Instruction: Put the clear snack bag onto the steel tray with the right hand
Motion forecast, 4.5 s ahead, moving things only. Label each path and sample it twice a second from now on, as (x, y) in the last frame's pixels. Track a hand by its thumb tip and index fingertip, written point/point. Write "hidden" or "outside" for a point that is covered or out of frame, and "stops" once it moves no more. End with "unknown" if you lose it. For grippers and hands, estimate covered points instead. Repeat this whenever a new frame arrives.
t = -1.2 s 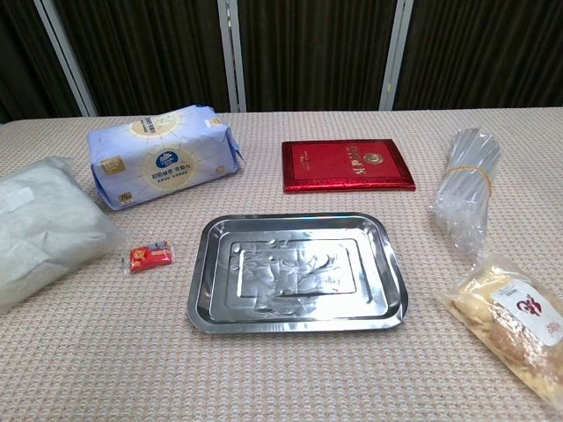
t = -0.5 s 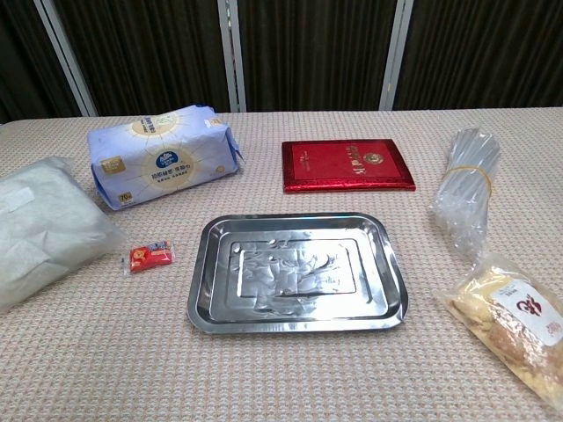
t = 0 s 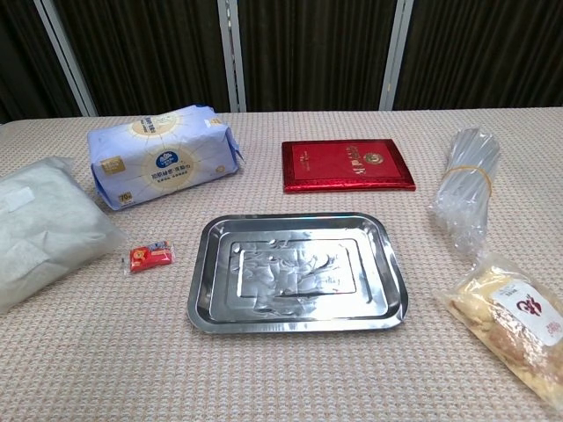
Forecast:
clear snack bag: (517, 327) (517, 327) (517, 327) (517, 327) (529, 328) (497, 296) (391, 254) (327, 263) stops
right robot hand: outside outside (561, 302)/(469, 227) (561, 358)/(443, 294) (561, 356)/(474, 306) (513, 321)/(455, 280) (391, 280)/(347, 235) (335, 267)/(284, 209) (418, 210)/(354, 130) (515, 171)/(467, 91)

